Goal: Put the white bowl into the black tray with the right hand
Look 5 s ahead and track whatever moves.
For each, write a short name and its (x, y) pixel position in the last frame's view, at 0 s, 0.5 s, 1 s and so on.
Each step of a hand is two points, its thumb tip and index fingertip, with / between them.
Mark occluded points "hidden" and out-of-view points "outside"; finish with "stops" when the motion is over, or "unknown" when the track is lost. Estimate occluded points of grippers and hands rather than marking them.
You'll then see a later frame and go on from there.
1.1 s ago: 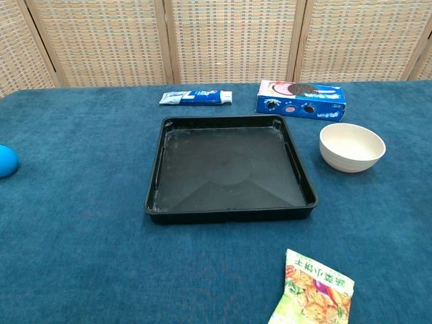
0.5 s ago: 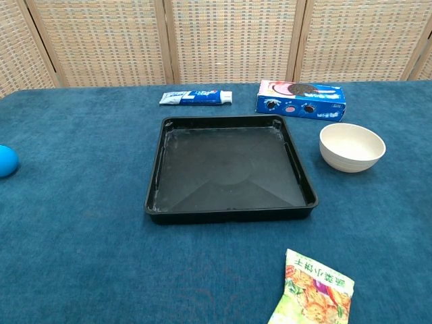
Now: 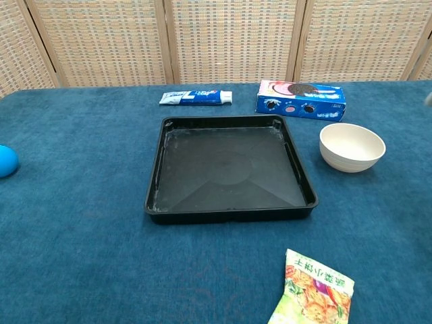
white bowl: (352, 147) (352, 147) (352, 147) (352, 147) (353, 145) (358, 135) (340, 119) (278, 125) (237, 138) (225, 151) (225, 154)
right robot hand: outside (379, 161)/(357, 126) (369, 171)/(356, 142) (365, 174)/(360, 152) (357, 169)/(360, 154) (353, 162)/(358, 146) (336, 148)/(342, 131) (277, 157)/(281, 139) (237, 168)/(241, 150) (239, 171)/(219, 140) (286, 137)/(251, 72)

